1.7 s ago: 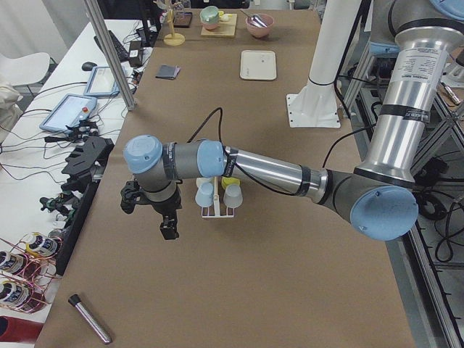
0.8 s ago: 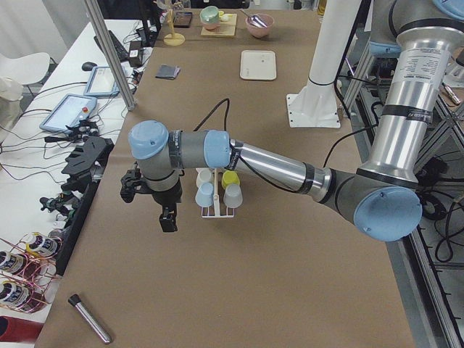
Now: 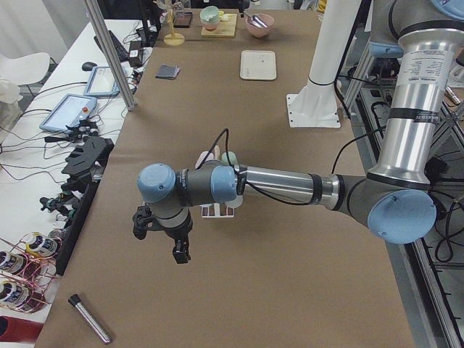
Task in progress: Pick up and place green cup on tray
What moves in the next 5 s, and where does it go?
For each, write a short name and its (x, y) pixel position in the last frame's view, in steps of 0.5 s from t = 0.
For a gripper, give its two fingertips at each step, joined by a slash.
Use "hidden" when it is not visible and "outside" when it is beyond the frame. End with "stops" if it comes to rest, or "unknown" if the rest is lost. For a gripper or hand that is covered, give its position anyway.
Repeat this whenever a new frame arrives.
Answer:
robot's left gripper: (187, 258)/(189, 231) (177, 251)/(181, 224) (184, 230)/(188, 204) (194, 212)/(196, 187) (207, 183)/(208, 162) (223, 162)/(221, 143) (238, 145)/(235, 127) (243, 139)/(243, 123) (252, 140)/(255, 127) (261, 149)/(268, 141) (254, 146)/(266, 146)
robot's right gripper: (243, 17)/(243, 11) (242, 22)/(243, 15) (245, 27)/(247, 20) (251, 33)/(252, 26) (256, 37)/(255, 30) (255, 43)/(255, 36) (256, 50)/(256, 42) (257, 52)/(257, 46) stops

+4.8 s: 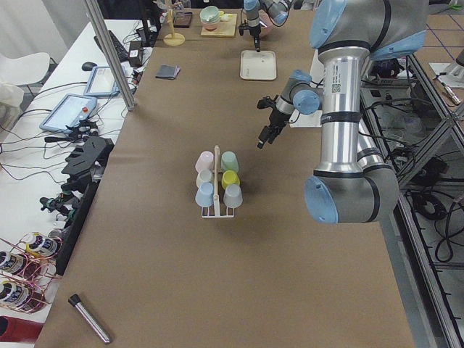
robot's left gripper: (259, 148)/(269, 144) (248, 144)/(263, 151) (244, 149)/(258, 163) (244, 151)/(256, 166) (243, 148)/(252, 162) (240, 153)/(248, 167) (238, 155)/(245, 169) (236, 157)/(243, 171) (231, 156)/(238, 169) (226, 153)/(232, 167) (225, 155)/(231, 169)
robot's right gripper: (259, 51)/(259, 48) (258, 52)/(258, 49) (258, 52)/(258, 49) (258, 52)/(258, 50) (258, 51)/(258, 50) (258, 51)/(258, 51) (258, 51)/(258, 51) (257, 50)/(257, 49) (256, 45)/(256, 45) (256, 42)/(256, 42) (255, 40)/(255, 40)

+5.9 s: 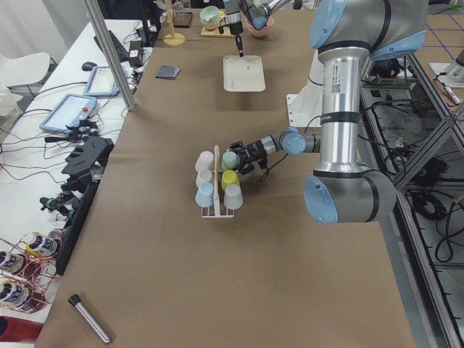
green cup: (230, 161) (230, 161) (230, 162) (230, 162) (229, 161) (228, 156) (227, 151) (226, 147) (226, 144) (225, 138) (224, 132)
cream tray: (244, 73) (243, 85) (242, 96) (241, 107) (243, 111) (242, 115) stops
robot's left gripper: (222, 157)/(229, 173) (222, 164)/(229, 179) (222, 163)/(228, 177) (222, 163)/(228, 176) (221, 162)/(226, 174) (220, 157)/(225, 169) (218, 152)/(224, 164) (218, 148)/(223, 161) (218, 143)/(223, 156) (216, 135)/(221, 149) (215, 127)/(221, 142)
robot's right gripper: (242, 57)/(242, 57) (243, 69)/(243, 69) (242, 79)/(241, 79) (241, 88)/(241, 87) (243, 91)/(243, 90) (240, 90)/(240, 87) (236, 80)/(237, 76) (238, 69)/(238, 65) (239, 57)/(237, 53) (233, 39)/(230, 35) (233, 24)/(230, 18)

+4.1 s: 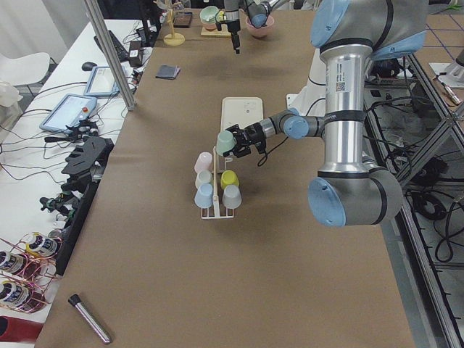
green cup: (225, 143) (224, 137) (223, 131) (230, 131) (232, 125) (234, 119) (235, 115) stops
robot's left gripper: (217, 142)/(223, 155) (216, 134)/(221, 148) (215, 126)/(221, 140) (221, 125)/(226, 132) (223, 116)/(227, 117) (225, 116)/(229, 112) (229, 118)/(232, 111) (229, 116)/(233, 109) stops
robot's right gripper: (238, 53)/(235, 50) (232, 36)/(229, 31) (234, 22)/(231, 16) (239, 14)/(237, 8) (242, 12)/(240, 5) stops

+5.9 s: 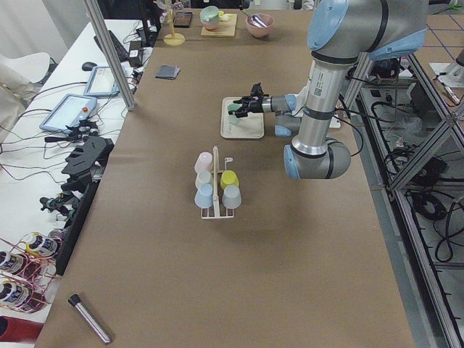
robot's left gripper: (229, 112)/(234, 103) (228, 109)/(232, 99) (226, 103)/(232, 93) (225, 100)/(231, 90) (214, 102)/(222, 91) (188, 104)/(199, 93) (167, 120)/(178, 107) (155, 153)/(162, 135) (149, 176)/(157, 156) (141, 208)/(152, 186) (144, 237)/(155, 212)

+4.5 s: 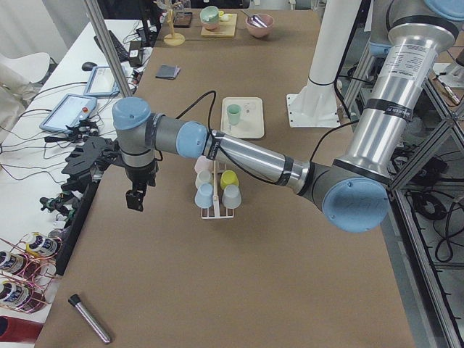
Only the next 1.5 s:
robot's left gripper: (141, 210)/(152, 187) (144, 238)/(155, 212) (158, 249)/(167, 222) (168, 263)/(175, 235)

